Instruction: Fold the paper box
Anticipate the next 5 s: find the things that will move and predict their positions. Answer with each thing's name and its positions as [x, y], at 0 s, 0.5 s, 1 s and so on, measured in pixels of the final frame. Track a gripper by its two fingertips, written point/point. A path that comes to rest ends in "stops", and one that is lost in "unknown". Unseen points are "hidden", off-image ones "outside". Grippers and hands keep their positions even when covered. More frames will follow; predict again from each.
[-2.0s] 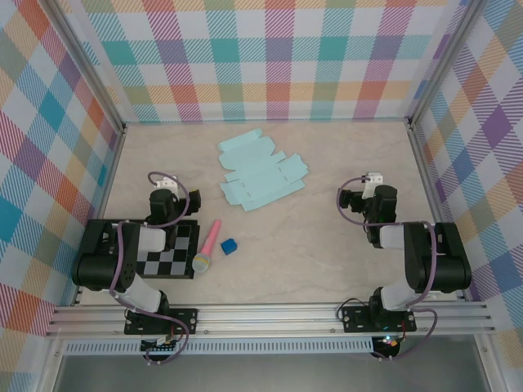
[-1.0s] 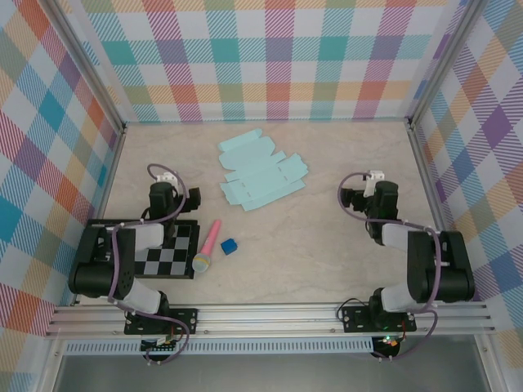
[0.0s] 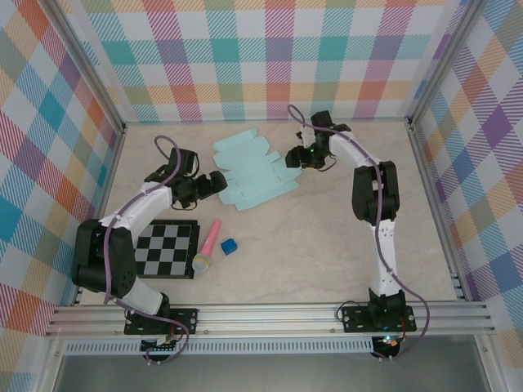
light blue paper box: [254, 170] [254, 170] [260, 179] [288, 199] [298, 210] [302, 217] [302, 217] [302, 217] [300, 214] [305, 200] [317, 202]
robot's left gripper: [198, 197]/[222, 186] [202, 204]/[225, 193] [199, 190]/[224, 179] [192, 162]/[218, 154] [236, 168]/[258, 168] [243, 180]/[266, 177] [244, 198]/[267, 194] [248, 203]/[270, 199] [251, 206]/[274, 202] [251, 206]/[274, 202] [245, 165]/[264, 165]
robot's right gripper: [289, 166]/[303, 166] [289, 165]/[301, 165] [296, 172]/[296, 172] [322, 171]/[322, 171] [328, 174]/[329, 166] [345, 160]/[358, 158] [341, 205]/[349, 214] [338, 212]/[347, 222] [335, 212]/[339, 217] [337, 196]/[337, 196] [340, 173]/[340, 172]

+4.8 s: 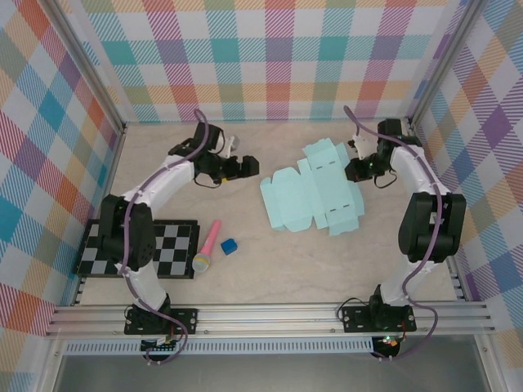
light blue paper box: [315, 191] [320, 218] [325, 215] [324, 211] [319, 201] [317, 197] [316, 198] [313, 203] [311, 205] stops
robot's left gripper: [237, 178]/[259, 173] [269, 162]/[284, 171] [288, 173]/[294, 181] [296, 178]/[296, 179] [283, 182]/[283, 182] [280, 180]/[280, 180] [279, 183]/[280, 182] [276, 187]/[277, 187] [274, 189]/[274, 189] [272, 189]/[275, 188] [250, 174]/[260, 169]
robot's right gripper: [345, 176]/[346, 176] [331, 186]/[331, 185] [334, 182]/[334, 181] [329, 178]/[331, 173] [318, 150]/[334, 142] [288, 199]/[305, 197] [285, 204]/[300, 200] [291, 198]/[301, 195] [290, 204]/[295, 203] [290, 207]/[292, 206] [290, 210]/[290, 210]

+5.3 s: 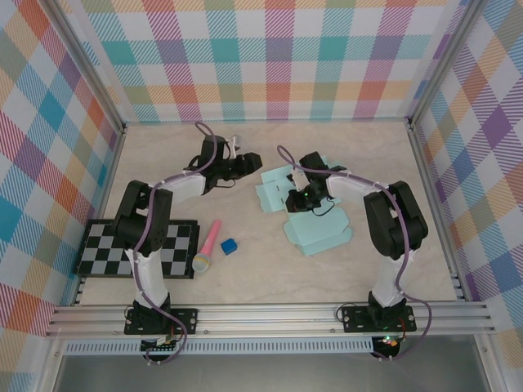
robot's left gripper: [255, 167]/[263, 163] [267, 171]/[272, 169] [269, 175]/[273, 173] [256, 177]/[267, 172] [248, 190]/[260, 184] [263, 188]/[264, 188] stops
robot's right gripper: [288, 210]/[289, 210] [288, 210]/[289, 210] [287, 210]/[288, 210] [284, 208]/[285, 208] [283, 202]/[284, 202] [283, 197]/[289, 198] [289, 182]/[299, 186] [281, 151]/[294, 168] [274, 159]/[286, 173] [271, 159]/[284, 177] [274, 164]/[278, 169]

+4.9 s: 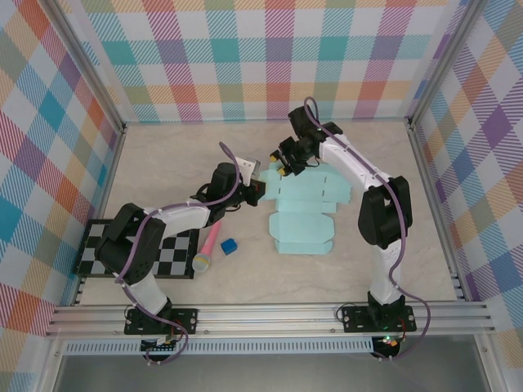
light blue paper box: [304, 203] [305, 201] [309, 202] [309, 208] [305, 205] [300, 201] [295, 197] [295, 196] [300, 199] [306, 201] [306, 199]
robot's left gripper: [266, 185]/[266, 185] [267, 185]/[267, 185] [269, 185]/[269, 185] [268, 191]/[268, 191] [264, 184]/[264, 184] [262, 184]/[262, 184] [256, 184]/[256, 184] [256, 184]/[256, 184] [256, 184]/[256, 184] [249, 176]/[266, 179] [239, 185]/[259, 189]
robot's right gripper: [273, 162]/[278, 170] [277, 166]/[279, 169] [282, 167]/[284, 171] [282, 167]/[285, 171] [288, 160]/[300, 177] [286, 154]/[295, 171] [289, 159]/[294, 170] [286, 152]/[292, 168] [288, 159]/[290, 164] [290, 165]/[290, 165] [291, 168]/[291, 168]

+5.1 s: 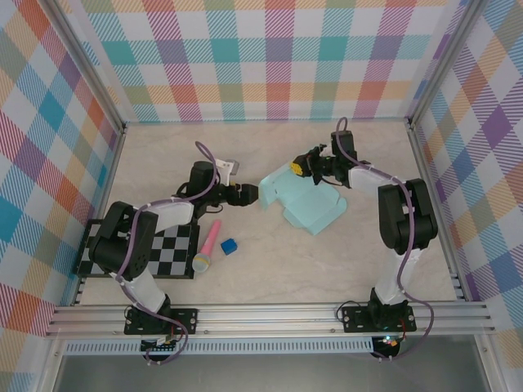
light blue paper box: [303, 196] [306, 187] [310, 185] [311, 185] [312, 186] [312, 186] stops
robot's left gripper: [240, 187]/[259, 190] [250, 187]/[266, 203] [260, 191]/[273, 204] [271, 193]/[282, 203] [264, 187]/[276, 197] [270, 173]/[281, 187] [273, 179]/[283, 195] [279, 182]/[289, 197] [279, 196]/[292, 209] [253, 193]/[267, 206] [254, 182]/[270, 194]

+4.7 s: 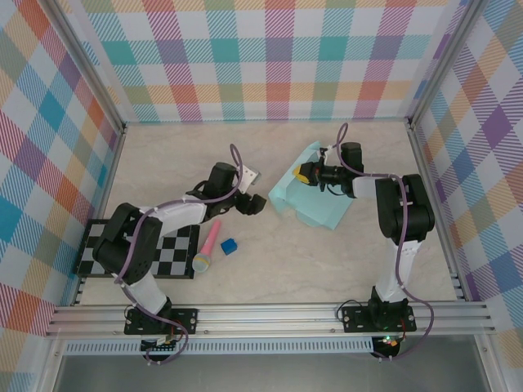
light blue paper box: [312, 188] [318, 186] [321, 189] [323, 192] [326, 194] stops
robot's left gripper: [247, 188]/[263, 200] [260, 182]/[276, 194] [276, 195]/[292, 205] [281, 198]/[297, 206] [285, 195]/[303, 203] [299, 189]/[314, 199] [300, 192]/[315, 205] [290, 205]/[303, 220] [287, 203]/[297, 216] [289, 200]/[296, 207] [291, 194]/[300, 199]
robot's right gripper: [294, 173]/[294, 173] [297, 171]/[297, 171] [299, 174]/[299, 174] [304, 176]/[304, 176] [311, 176]/[311, 176] [310, 177]/[310, 177] [310, 178]/[310, 178] [307, 180]/[307, 180] [307, 179]/[307, 179] [307, 179]/[307, 179] [309, 175]/[309, 175]

